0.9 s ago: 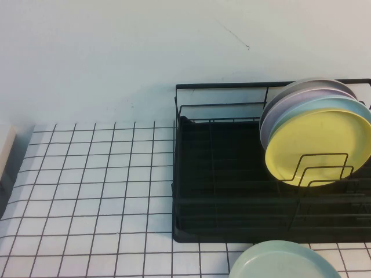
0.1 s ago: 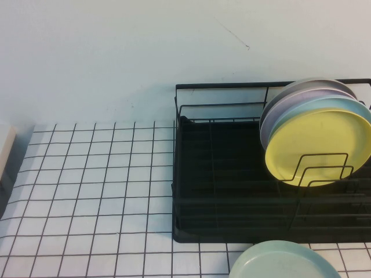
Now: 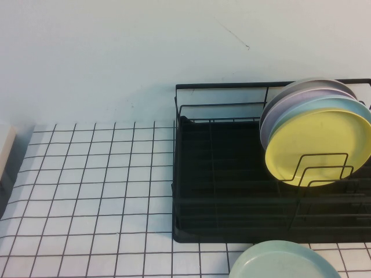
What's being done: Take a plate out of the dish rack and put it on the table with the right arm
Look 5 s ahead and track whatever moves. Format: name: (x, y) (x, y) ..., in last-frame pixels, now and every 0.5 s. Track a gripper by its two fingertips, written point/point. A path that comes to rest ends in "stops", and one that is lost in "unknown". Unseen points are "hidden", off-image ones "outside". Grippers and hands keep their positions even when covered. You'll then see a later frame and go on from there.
yellow plate: (319, 147) (319, 147) (319, 147) (319, 147) (319, 147) (319, 147) (319, 147) (319, 147) (338, 105) (324, 215) (310, 262)
right gripper: outside outside outside outside outside outside (355, 125)/(369, 136) (340, 123)/(346, 129) outside outside (358, 271)/(361, 276)

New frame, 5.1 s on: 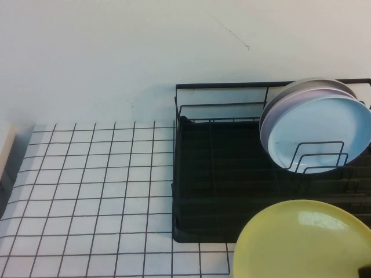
yellow plate: (307, 266) (289, 276) (289, 276) (289, 277) (287, 277) stops
right gripper: (358, 271)/(361, 276) (330, 273)/(334, 277) (328, 271)/(331, 277) (325, 269)/(329, 276) outside outside outside outside outside outside outside

